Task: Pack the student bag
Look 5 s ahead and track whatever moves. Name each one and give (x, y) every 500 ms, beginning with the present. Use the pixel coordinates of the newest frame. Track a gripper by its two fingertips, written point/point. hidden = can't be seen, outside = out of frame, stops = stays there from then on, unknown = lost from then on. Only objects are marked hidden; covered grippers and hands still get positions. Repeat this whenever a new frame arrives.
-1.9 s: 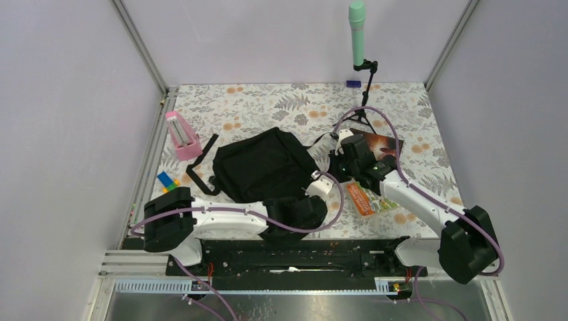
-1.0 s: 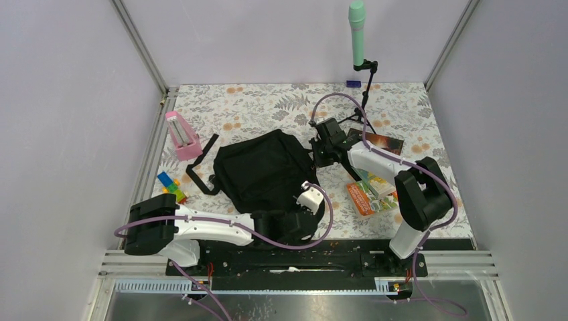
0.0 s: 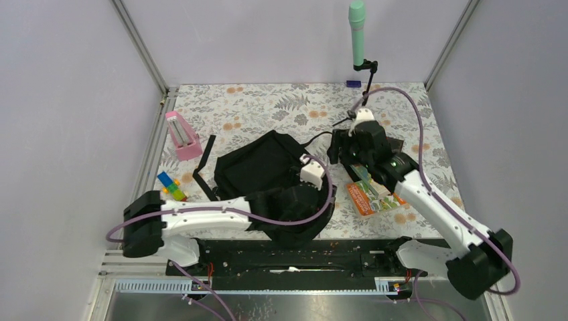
robot's left gripper: (311, 187)/(334, 198) (291, 196)/(315, 207) (291, 199)/(315, 210) (295, 203)/(318, 213) (309, 193)/(333, 197) (315, 192)/(332, 195) (311, 194)/(332, 197) (306, 195)/(329, 197) (311, 193)/(333, 196) (316, 195)/(329, 197) (316, 182)/(316, 182)
robot's right gripper: (328, 151)/(347, 150) (325, 196)/(340, 200) (324, 201)/(331, 205) (326, 211)/(326, 211) (327, 212)/(327, 212) (327, 212)/(328, 212) (328, 213)/(329, 213) stops

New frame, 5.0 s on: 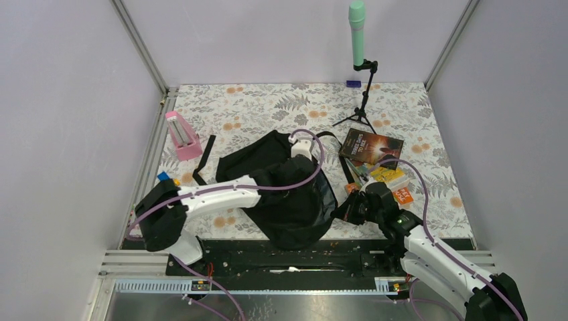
black backpack: (279, 186) (267, 174) (265, 176) (264, 176) (264, 176) (272, 178) (282, 178) (280, 177) (275, 176) (270, 175) (266, 176)
robot's left gripper: (315, 180)/(315, 180) (296, 156)/(296, 156) (290, 155)/(290, 155) (287, 152)/(287, 152) (286, 152)/(286, 152) (265, 141)/(286, 147) (267, 153)/(285, 167) (282, 158)/(296, 165) (279, 158)/(279, 158) (263, 155)/(263, 155) (259, 154)/(259, 154)
robot's right gripper: (332, 214)/(332, 214) (329, 177)/(329, 177) (317, 164)/(330, 164) (287, 188)/(296, 187) (281, 189)/(286, 190) (291, 175)/(291, 175) (290, 139)/(290, 139) (285, 141)/(285, 141) (296, 134)/(310, 135) (361, 143)/(382, 152) (394, 151)/(411, 166)

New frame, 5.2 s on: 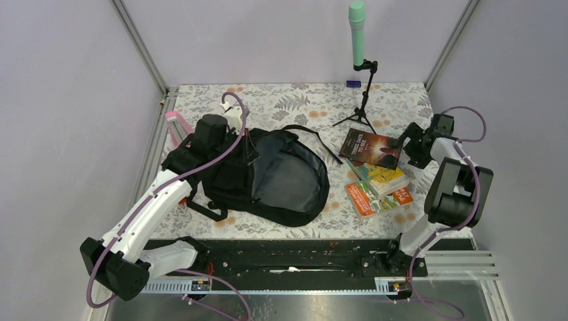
dark brown book: (372, 148) (370, 148) (365, 147) (365, 145) (375, 140) (358, 148) (323, 168) (309, 168) (296, 168) (281, 170) (278, 172)
robot's right gripper: (392, 147)/(408, 161) (385, 144)/(397, 158) (385, 145)/(388, 150) (387, 141)/(388, 142) (402, 130)/(403, 132) (377, 140)/(379, 141) (342, 165)/(343, 165) (328, 168)/(329, 169) (314, 161)/(315, 162) (289, 158)/(290, 159) (289, 169)/(290, 170)

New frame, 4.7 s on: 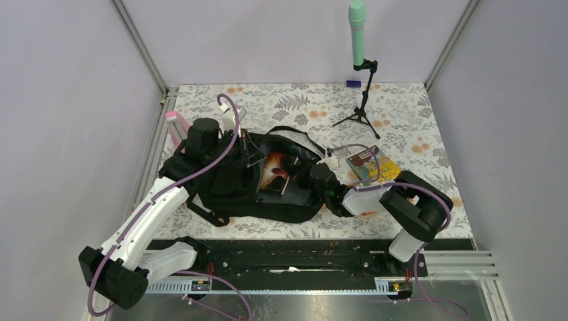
black backpack: (261, 178) (262, 179) (261, 179) (250, 181) stops
robot's left gripper: (266, 155)/(266, 155) (266, 155)/(266, 155) (266, 155)/(266, 155) (266, 155)/(266, 155) (266, 154)/(266, 154) (260, 153)/(260, 153) (255, 152)/(255, 152) stops
robot's right gripper: (286, 167)/(287, 168) (298, 168)/(299, 169) (303, 169)/(305, 170) (282, 166)/(284, 166) (276, 166)/(286, 165) (289, 160)/(311, 156) (351, 160)/(377, 165) (378, 182)/(397, 199) (376, 184)/(386, 204) (379, 179)/(385, 197) (383, 182)/(386, 193)

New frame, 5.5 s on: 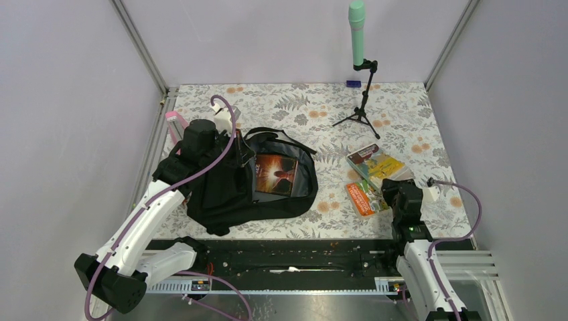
yellow and teal book: (380, 167) (371, 158) (339, 156) (304, 165) (294, 169) (272, 171) (268, 169) (269, 171) (271, 176) stops
robot's right gripper: (386, 180)/(388, 184) (387, 164)/(391, 167) (369, 155)/(373, 156) (325, 166)/(328, 166) (316, 169)/(319, 170) (287, 172)/(290, 173) (283, 171)/(287, 172) (283, 172)/(295, 175) (295, 166)/(313, 166) (346, 167)/(369, 175) (383, 189)/(403, 208)

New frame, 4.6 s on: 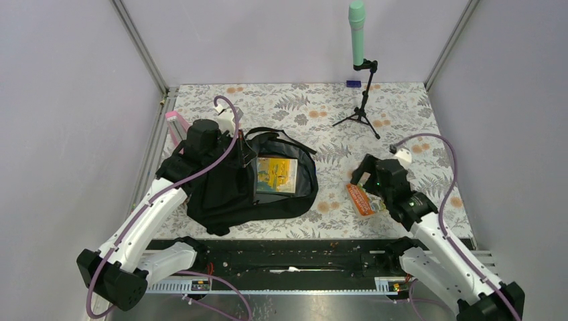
orange and green book: (378, 194) (378, 194) (378, 194) (378, 194) (370, 185) (364, 176) (360, 172) (358, 169) (355, 167) stops
robot's right gripper: (353, 172)/(376, 182) (385, 191)/(404, 211) (379, 200)/(394, 221) (374, 193)/(388, 212) (372, 192)/(380, 203) (373, 186)/(373, 187) (373, 176)/(373, 176) (369, 175)/(369, 175) (367, 172)/(367, 173) (363, 169)/(364, 171) (359, 162)/(360, 165)

